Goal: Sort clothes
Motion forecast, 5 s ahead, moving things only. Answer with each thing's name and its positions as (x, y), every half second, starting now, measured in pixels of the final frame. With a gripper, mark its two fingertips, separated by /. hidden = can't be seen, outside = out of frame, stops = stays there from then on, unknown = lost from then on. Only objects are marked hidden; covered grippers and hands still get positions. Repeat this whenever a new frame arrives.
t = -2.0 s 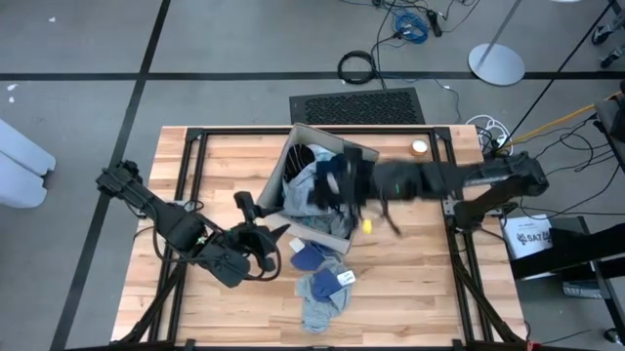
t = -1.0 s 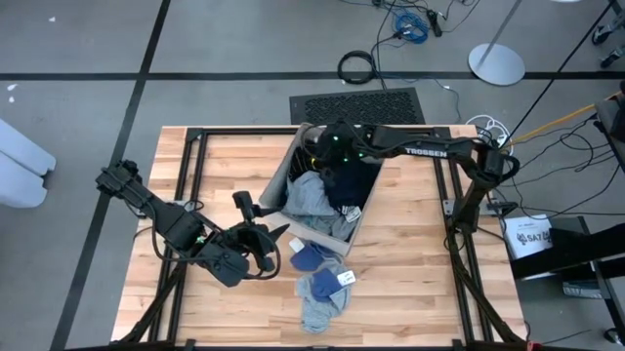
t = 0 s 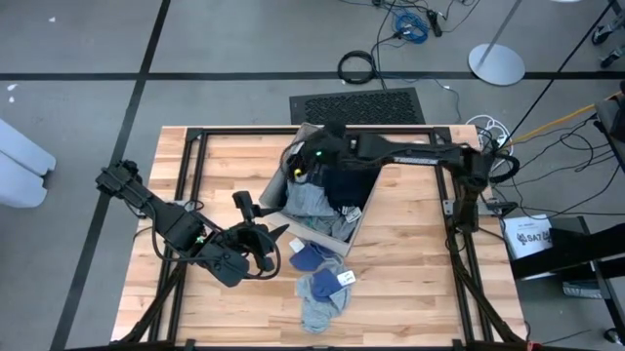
grey fabric bin: (321, 188) (321, 188) (321, 188) (321, 188) (321, 188) (321, 188) (321, 186) (321, 178) (321, 170) (321, 163) (321, 163)
black sock with white tag: (303, 161) (302, 163) (302, 163) (302, 163) (302, 163) (302, 163) (302, 162) (299, 156) (297, 151) stops
robot's left gripper: (283, 208)/(288, 225) (283, 208)/(288, 225) (284, 209)/(289, 226) (284, 211)/(289, 228) (285, 215)/(289, 232) (285, 214)/(289, 231) (285, 214)/(289, 231) (285, 214)/(289, 231) (293, 235)/(294, 252) (313, 258)/(308, 273) (312, 253)/(308, 266)
robot's right gripper: (311, 151)/(312, 151) (309, 168)/(309, 168) (310, 155)/(310, 155) (336, 171)/(336, 171) (342, 254)/(342, 254) (341, 255)/(341, 255) (341, 244)/(341, 244) (353, 210)/(353, 210) (364, 244)/(364, 244) (376, 271)/(376, 271) (374, 268)/(374, 267)

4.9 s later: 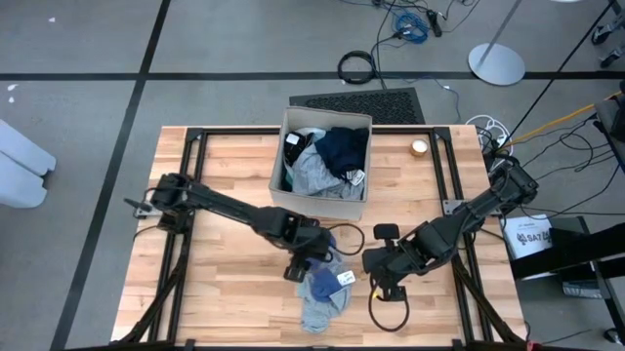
blue sock: (313, 252) (313, 252) (309, 251) (301, 251) (296, 281) (300, 251) (306, 241) (310, 230) (311, 227) (315, 220) (316, 185)
robot's left gripper: (314, 253)/(310, 267) (311, 249)/(308, 261) (305, 250)/(305, 252) (296, 253)/(296, 254) (290, 277)/(290, 277) (290, 252)/(289, 253) (294, 237)/(294, 238) (299, 226)/(299, 227) (300, 225)/(300, 226) (301, 212)/(302, 221) (276, 189)/(281, 201)
robot's right gripper: (374, 269)/(374, 268) (375, 268)/(375, 266) (375, 268)/(375, 266) (377, 267)/(377, 264) (357, 252)/(356, 250) (326, 252)/(323, 242) (327, 264)/(322, 241) (312, 244)/(314, 220) (309, 230)/(311, 213) (314, 221)/(314, 220) (323, 183)/(323, 183)

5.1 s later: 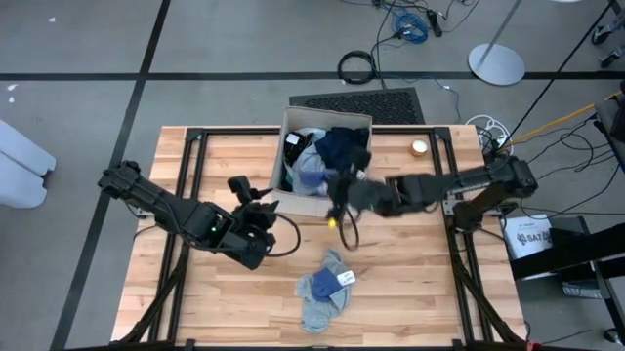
blue sock: (315, 178) (310, 159) (305, 141) stops
robot's left gripper: (273, 188)/(279, 200) (272, 187)/(277, 199) (272, 187)/(277, 199) (272, 187)/(277, 199) (272, 187)/(277, 199) (272, 187)/(278, 199) (272, 187)/(278, 199) (273, 187)/(279, 199) (277, 200)/(282, 213) (304, 262)/(298, 275) (321, 275)/(315, 287)
robot's right gripper: (321, 173)/(321, 173) (316, 120)/(316, 120) (310, 138)/(311, 137) (306, 143)/(311, 133) (313, 133)/(319, 122) (311, 133)/(311, 133) (306, 151)/(306, 151) (311, 135)/(311, 135) (343, 187)/(343, 187) (362, 245)/(362, 245) (368, 264)/(368, 264)

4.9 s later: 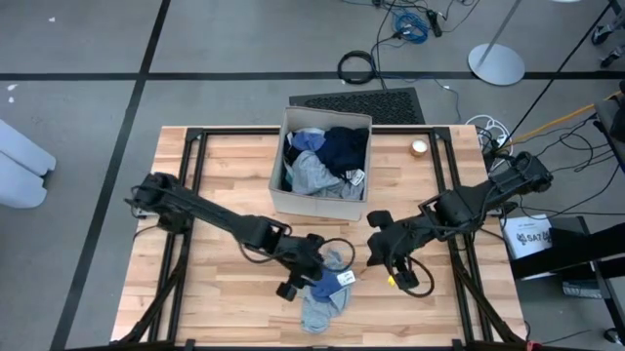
blue sock: (326, 285) (326, 285) (327, 285) (327, 285) (327, 285) (326, 285) (322, 284) (306, 259) (308, 257) stops
robot's left gripper: (321, 274)/(315, 285) (317, 280)/(312, 291) (318, 284)/(314, 294) (320, 287)/(316, 297) (318, 286)/(314, 296) (321, 289)/(319, 293) (310, 270)/(310, 270) (301, 251)/(301, 251) stops
robot's right gripper: (368, 264)/(368, 264) (367, 264)/(367, 264) (367, 264)/(367, 264) (367, 264)/(367, 264) (366, 264)/(366, 264) (366, 264)/(366, 264) (366, 264)/(366, 264) (359, 266)/(359, 266) (325, 265)/(325, 265) (322, 261)/(320, 256) (316, 255)/(311, 235)

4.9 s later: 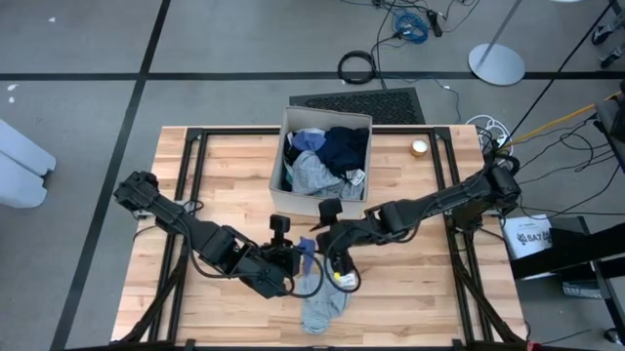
blue sock: (307, 254) (307, 254) (311, 246) (318, 234) (329, 196) (319, 137) (314, 145) stops
robot's left gripper: (305, 248)/(305, 249) (305, 249)/(305, 250) (305, 245)/(305, 247) (289, 225)/(290, 240) (269, 196)/(275, 210) (264, 195)/(270, 209) (277, 201)/(281, 217) (277, 201)/(281, 217) (277, 203)/(281, 219) (278, 208)/(281, 223) (280, 208)/(283, 223)
robot's right gripper: (315, 250)/(311, 231) (310, 257)/(304, 239) (309, 245)/(309, 245) (322, 230)/(322, 230) (330, 188)/(330, 188) (328, 133)/(328, 133) (313, 156)/(313, 156) (313, 158)/(313, 156) (317, 152)/(322, 142) (333, 157)/(337, 144) (304, 153)/(308, 143)

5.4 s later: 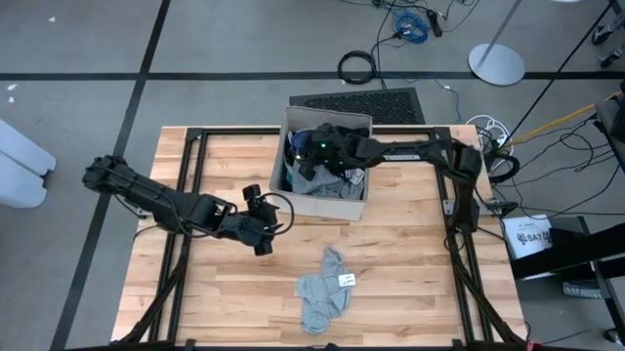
grey sock: (320, 275) (320, 275) (320, 275) (320, 275) (320, 275) (320, 275) (320, 275) (320, 274) (319, 274) (314, 270) (310, 267)
robot's left gripper: (280, 208)/(283, 223) (280, 210)/(283, 225) (280, 212)/(283, 227) (290, 223)/(290, 240) (316, 246)/(312, 262) (331, 246)/(327, 261) (329, 248)/(325, 262) (329, 253)/(328, 257) (329, 249)/(329, 249) (320, 242)/(320, 243) (317, 244)/(317, 244)
robot's right gripper: (300, 150)/(300, 150) (299, 155)/(299, 155) (311, 144)/(311, 144) (341, 219)/(341, 219) (363, 276)/(363, 276) (360, 275)/(360, 275) (360, 275)/(360, 275) (360, 275)/(360, 275) (362, 274)/(362, 274) (352, 276)/(352, 276) (331, 254)/(329, 244)

